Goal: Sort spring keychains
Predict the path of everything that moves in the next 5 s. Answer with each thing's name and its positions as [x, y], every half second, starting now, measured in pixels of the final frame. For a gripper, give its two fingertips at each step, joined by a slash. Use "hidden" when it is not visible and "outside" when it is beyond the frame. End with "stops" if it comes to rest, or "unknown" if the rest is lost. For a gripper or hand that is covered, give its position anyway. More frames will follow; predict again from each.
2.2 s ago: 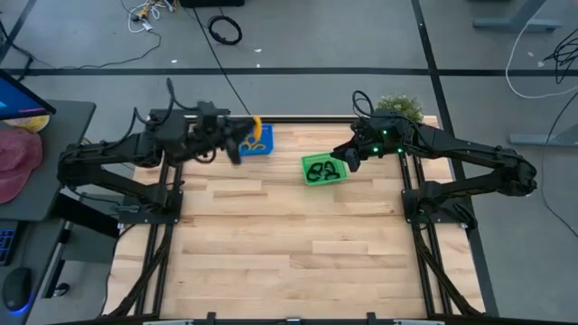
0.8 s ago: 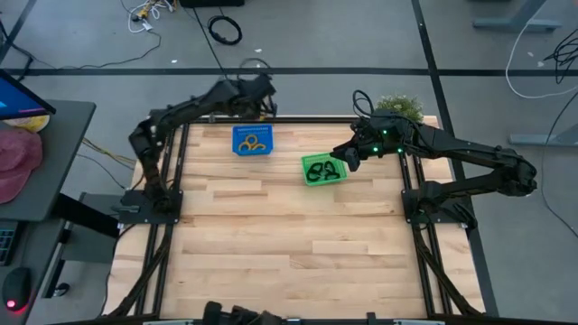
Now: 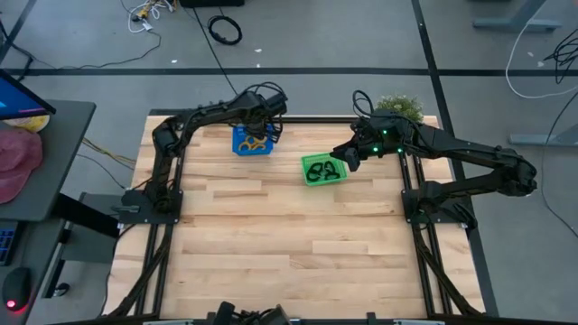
robot's left gripper: [254, 135]/[256, 135] [252, 133]/[258, 137] [253, 112]/[261, 117] [270, 114]/[272, 117] [306, 155]/[306, 156] [292, 163]/[292, 163] [277, 175]/[277, 176] [262, 175]/[262, 175] [245, 175]/[245, 175] [223, 170]/[223, 170] [213, 167]/[213, 168]
robot's right gripper: [330, 154]/[333, 150] [330, 155]/[333, 150] [332, 158]/[336, 153] [336, 157]/[339, 152] [338, 176]/[339, 171] [359, 193]/[357, 187] [381, 192]/[379, 187] [395, 176]/[395, 176] [384, 179]/[384, 179] [376, 183]/[376, 183] [376, 183]/[376, 183]

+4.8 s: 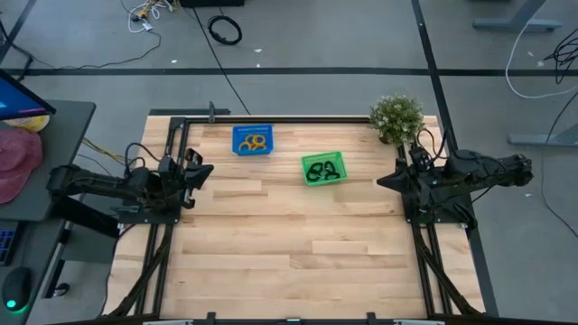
robot's left gripper: [215, 167]/[215, 167] [209, 166]/[209, 166] [215, 169]/[215, 169] [223, 175]/[223, 175] [225, 188]/[225, 189] stops
robot's right gripper: [376, 183]/[376, 183] [376, 183]/[376, 183] [376, 183]/[376, 183] [374, 187]/[374, 187] [374, 188]/[374, 188] [378, 188]/[378, 187] [376, 177]/[376, 176] [373, 173]/[373, 173] [361, 190]/[361, 189] stops

